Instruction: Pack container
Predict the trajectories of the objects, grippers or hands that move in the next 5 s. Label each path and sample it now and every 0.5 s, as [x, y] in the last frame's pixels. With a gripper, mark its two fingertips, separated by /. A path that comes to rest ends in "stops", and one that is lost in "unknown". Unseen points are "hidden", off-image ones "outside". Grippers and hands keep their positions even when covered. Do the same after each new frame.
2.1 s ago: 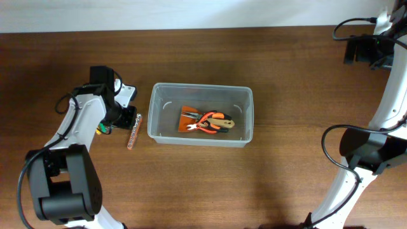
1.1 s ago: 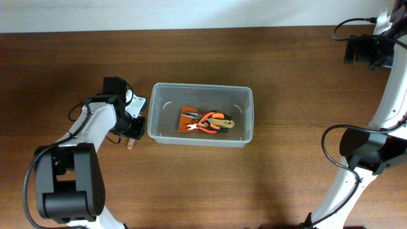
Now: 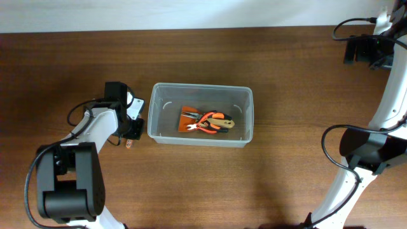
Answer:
orange socket holder strip: [133, 130] [147, 105] [164, 73] [175, 84] [186, 95] [197, 106] stops
robot's left gripper: [132, 132]/[136, 133] [122, 88]/[126, 88] [163, 72]/[165, 75] [203, 93]/[204, 97] [199, 112]/[200, 114] [199, 104]/[202, 112] [198, 86]/[204, 100] [142, 53]/[162, 61] [81, 63]/[106, 60] [93, 83]/[122, 76] [93, 95]/[120, 84]

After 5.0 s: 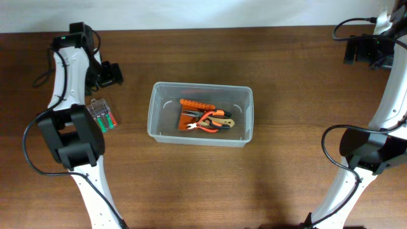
robot's left gripper: [93, 95]/[120, 84] [87, 109]/[112, 94] [90, 120]/[115, 106] [93, 124]/[118, 111] [96, 122]/[117, 111] [90, 111]/[111, 99] [85, 108]/[109, 93] [91, 121]/[114, 103] [96, 128]/[118, 111] [97, 126]/[118, 108] [100, 122]/[114, 111]

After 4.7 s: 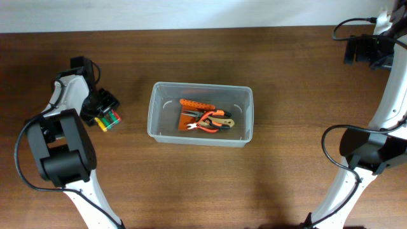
clear pack of colored screwdrivers: [104, 114] [101, 107] [95, 75] [137, 60] [177, 72] [183, 87] [182, 100] [181, 114] stops
robot's left gripper: [100, 122]/[114, 111] [99, 121]/[114, 110] [84, 77]/[102, 67] [130, 59]/[149, 59] [173, 70]/[190, 79] [176, 99]/[192, 108] [172, 107]/[191, 111] [172, 115]/[190, 118] stops

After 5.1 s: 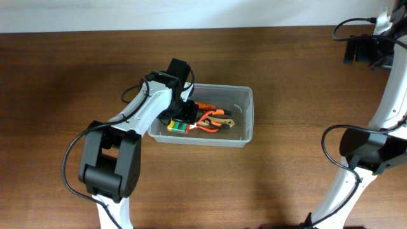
robot's left gripper: [172, 117]/[193, 120] [174, 105]/[197, 109] [142, 52]/[176, 57] [91, 54]/[125, 51] stops
robot's right gripper: [345, 60]/[381, 65] [345, 60]/[381, 65] [345, 60]/[381, 65] [345, 60]/[381, 65] [345, 60]/[381, 65] [374, 47]/outside [384, 63]/outside [338, 108]/[393, 104] [302, 133]/[343, 129] [298, 135]/[332, 134] [293, 138]/[326, 138]

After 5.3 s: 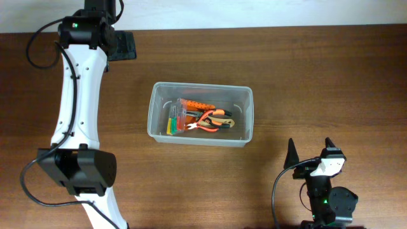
robot's left gripper: [91, 54]/[126, 51] [91, 54]/[126, 51] [91, 54]/[126, 51] [77, 35]/[115, 28] [30, 33]/[80, 18] [66, 115]/[105, 103] [83, 146]/[118, 136] [97, 150]/[130, 143] [98, 152]/[131, 145] [93, 152]/[126, 144] [96, 149]/[131, 145]

